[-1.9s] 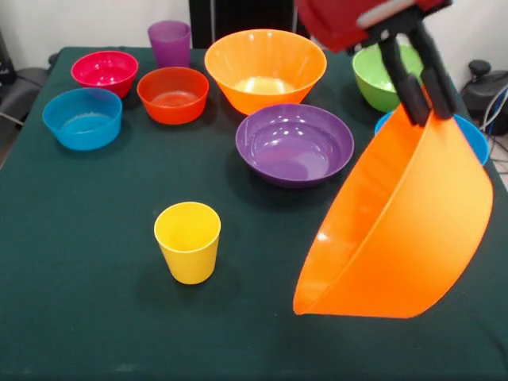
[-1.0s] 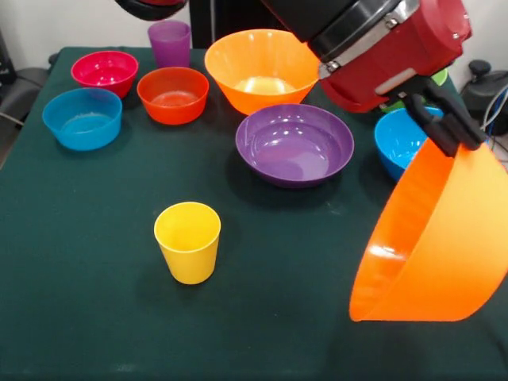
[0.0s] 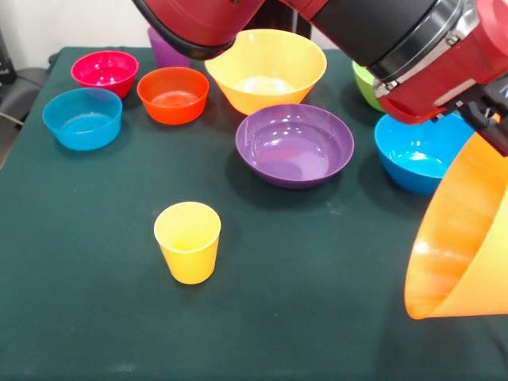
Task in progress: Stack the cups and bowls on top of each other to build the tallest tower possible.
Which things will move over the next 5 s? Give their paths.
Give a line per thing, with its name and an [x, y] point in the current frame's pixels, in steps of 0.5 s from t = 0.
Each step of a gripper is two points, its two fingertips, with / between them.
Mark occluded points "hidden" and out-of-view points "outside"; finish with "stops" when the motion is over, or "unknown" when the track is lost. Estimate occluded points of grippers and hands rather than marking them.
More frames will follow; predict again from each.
large orange bowl: [491, 225] [461, 227] [435, 227] [413, 226] [412, 234] [428, 232] [439, 225] [420, 227] [407, 225] [408, 221] [404, 219]
gripper: outside [493, 143]/[493, 143] [461, 138]/[461, 138] [429, 150]/[429, 150] [420, 164]/[420, 164] [433, 166]/[433, 166] [444, 158]/[444, 158] [420, 161]/[420, 161] [406, 158]/[406, 158] [409, 154]/[409, 154] [406, 154]/[406, 154]

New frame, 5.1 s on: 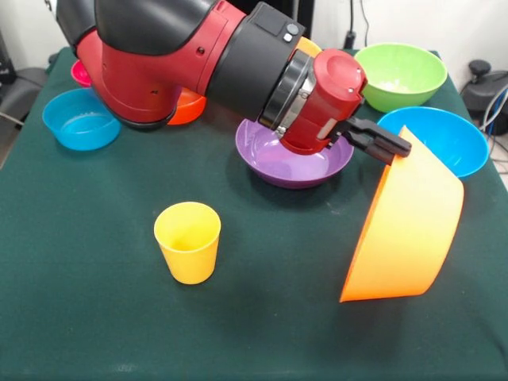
large orange bowl: [402, 219] [387, 221] [380, 222] [382, 222] [375, 221] [358, 220] [327, 221] [308, 225] [300, 228] [296, 228] [285, 230]
gripper: [404, 154]/[404, 154] [382, 158]/[382, 158] [370, 159]/[370, 159] [374, 157]/[374, 157] [363, 160]/[363, 160] [336, 159]/[336, 159] [298, 164]/[298, 164] [269, 172]/[269, 172] [258, 181]/[258, 181] [250, 179]/[250, 179] [233, 183]/[233, 183]

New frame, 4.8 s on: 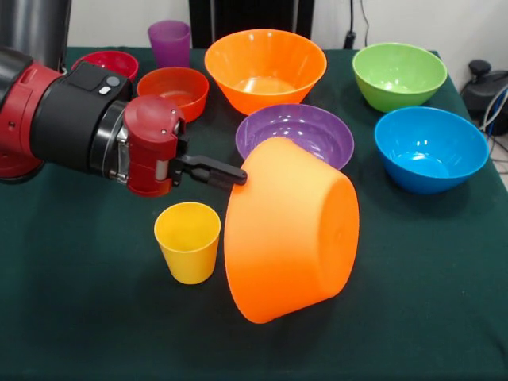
large orange bowl: [291, 229] [277, 231] [264, 235] [248, 235] [235, 238] [235, 239] [231, 246] [223, 246] [215, 247] stops
gripper: [240, 182]/[240, 182] [219, 187]/[219, 187] [195, 195]/[195, 195] [189, 194]/[186, 214] [196, 198]/[192, 218] [197, 199]/[193, 219] [199, 200]/[195, 219] [191, 205]/[183, 222] [171, 215]/[161, 232] [171, 218]/[160, 235] [173, 208]/[162, 226]

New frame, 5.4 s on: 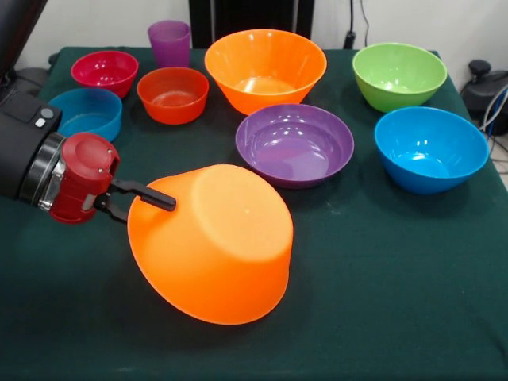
large orange bowl: [211, 243] [210, 243] [208, 242] [203, 242] [200, 244] stops
gripper: [170, 209]/[158, 226] [172, 210]/[156, 227] [171, 209]/[155, 227] [163, 211]/[147, 227] [140, 213]/[122, 226] [119, 231]/[99, 240] [102, 236]/[81, 245] [93, 247]/[72, 256] [68, 277]/[45, 282] [67, 276]/[44, 282] [86, 258]/[63, 265]

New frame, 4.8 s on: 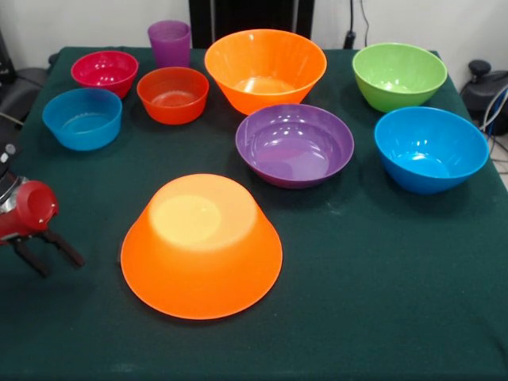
gripper: [76, 267]/[53, 273] [104, 236]/[78, 245] [111, 186]/[79, 197] [119, 126]/[85, 135] [151, 104]/[118, 110] [200, 105]/[168, 111] [261, 109]/[229, 117] [289, 121]/[257, 128] [274, 130]/[244, 135] [264, 130]/[234, 135] [262, 146]/[234, 150]

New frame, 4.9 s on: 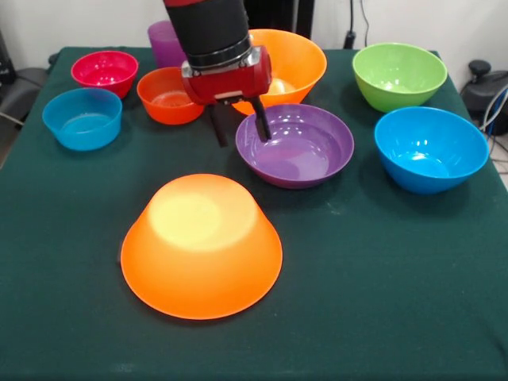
shallow purple bowl: [294, 146] [294, 146] [294, 146] [303, 176] stops
gripper: [263, 141]/[234, 146] [260, 160]/[233, 163] [259, 166]/[239, 169] [246, 172]/[246, 172] [244, 174]/[244, 174] [242, 159]/[242, 159] [225, 133]/[225, 133] [238, 133]/[215, 136] [246, 139]/[217, 143] [263, 145]/[235, 149] [269, 153]/[242, 157]

